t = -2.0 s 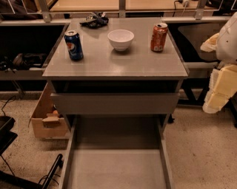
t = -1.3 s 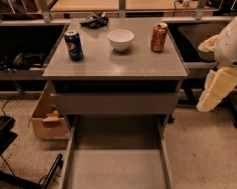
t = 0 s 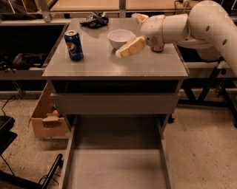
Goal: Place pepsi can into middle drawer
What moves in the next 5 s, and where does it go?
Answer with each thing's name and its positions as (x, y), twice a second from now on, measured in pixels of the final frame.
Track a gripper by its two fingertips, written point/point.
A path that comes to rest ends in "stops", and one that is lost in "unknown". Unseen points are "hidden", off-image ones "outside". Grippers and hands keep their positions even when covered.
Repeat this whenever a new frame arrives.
blue pepsi can: (74, 45) (74, 45) (74, 45) (74, 45) (73, 46) (72, 44) (72, 38) (81, 32) (90, 48) (93, 82) (104, 110)
white gripper with yellow fingers: (117, 54)/(133, 16) (108, 53)/(124, 19) (91, 52)/(107, 22) (74, 50)/(90, 27) (69, 49)/(80, 33) (65, 46)/(74, 35) (64, 40)/(75, 29) (70, 35)/(83, 21) (78, 53)/(91, 36) (82, 88)/(95, 69) (94, 117)/(106, 99)

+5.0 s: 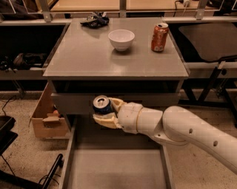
blue pepsi can: (104, 110) (110, 117) (111, 123) (109, 129) (107, 135) (105, 143) (99, 148) (99, 149) (99, 150) stops
white gripper with yellow fingers: (94, 117)/(106, 99) (101, 123)/(113, 107) (103, 129)/(113, 114) (101, 135)/(110, 120) (100, 141)/(107, 126) (99, 149)/(105, 134) (94, 154)/(100, 139) (95, 154)/(101, 139) (94, 155)/(100, 140) (95, 163)/(103, 135) (96, 166)/(106, 131)

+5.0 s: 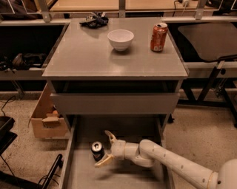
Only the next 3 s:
white gripper with yellow fingers: (96, 166)/(106, 131) (104, 175)/(112, 140) (110, 188)/(114, 157) (112, 188)/(120, 161) (109, 188)/(124, 158) (113, 185)/(127, 152) (124, 171)/(136, 132)

